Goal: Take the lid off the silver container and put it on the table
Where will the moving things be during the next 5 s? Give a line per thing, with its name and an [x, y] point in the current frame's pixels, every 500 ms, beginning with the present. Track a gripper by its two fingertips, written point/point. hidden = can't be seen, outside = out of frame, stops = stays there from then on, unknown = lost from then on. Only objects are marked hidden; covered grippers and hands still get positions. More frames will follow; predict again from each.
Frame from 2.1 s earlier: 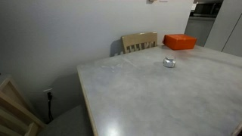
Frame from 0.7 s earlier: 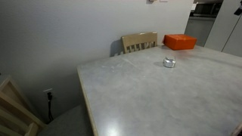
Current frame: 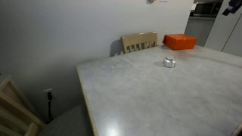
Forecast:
gripper: [231, 12]/[225, 14] [195, 12]/[192, 15] [181, 23]/[179, 24] [179, 31]/[176, 33] [182, 38]/[176, 42] [175, 50]/[166, 52] [176, 54]/[167, 57] [179, 54]/[170, 56] [178, 55]/[169, 57] [176, 55]/[167, 58] [175, 56]/[167, 59]

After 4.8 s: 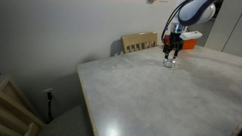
round silver lid: [171, 58] [171, 58] [170, 56] [164, 43] [156, 47] [152, 55] [154, 62] [154, 65] [153, 65] stops
gripper: [175, 56]/[167, 58] [173, 57]/[167, 59] [173, 55]/[167, 57] [168, 41]/[162, 43] [155, 41]/[150, 42] [153, 53]/[149, 55] [157, 60]/[152, 64] [158, 63]/[152, 66] [156, 63]/[150, 65] stops

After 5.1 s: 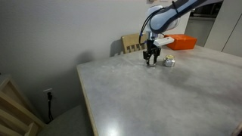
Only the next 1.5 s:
gripper: [155, 62]/[149, 64] [155, 62]/[149, 64] [156, 61]/[148, 64] [154, 50]/[147, 53]

